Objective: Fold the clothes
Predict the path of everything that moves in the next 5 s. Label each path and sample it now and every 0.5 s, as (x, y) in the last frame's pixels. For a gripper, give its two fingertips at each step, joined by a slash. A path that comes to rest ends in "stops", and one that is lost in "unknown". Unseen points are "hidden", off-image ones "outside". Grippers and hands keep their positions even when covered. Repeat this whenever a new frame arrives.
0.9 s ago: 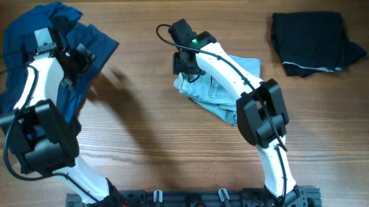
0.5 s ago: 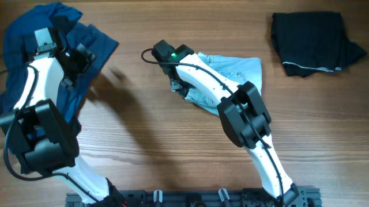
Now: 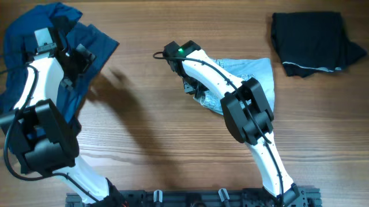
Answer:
light blue denim shorts: (234, 85) (238, 79) (261, 26) (321, 2) (300, 6) (307, 24) (314, 43) (316, 47) stops
robot's left gripper: (75, 78)/(92, 58) (75, 78)/(92, 58) (75, 78)/(92, 58) (75, 76)/(91, 55) (75, 76)/(91, 55) (78, 75)/(94, 55) (80, 72)/(96, 52) (54, 72)/(83, 53) (59, 90)/(89, 71) (66, 83)/(99, 79) (90, 104)/(119, 105)
robot's right gripper: (206, 89)/(207, 89) (219, 57)/(221, 57) outside outside outside (330, 41)/(332, 53) (317, 25)/(334, 47) (283, 12)/outside stops

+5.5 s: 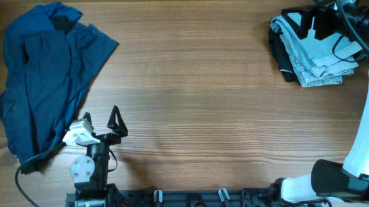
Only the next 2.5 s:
robot's right gripper: (283, 12)/outside (283, 12)/outside (316, 34)/outside (263, 100)/(294, 93) (258, 107)/(286, 104) (259, 106)/(287, 104)

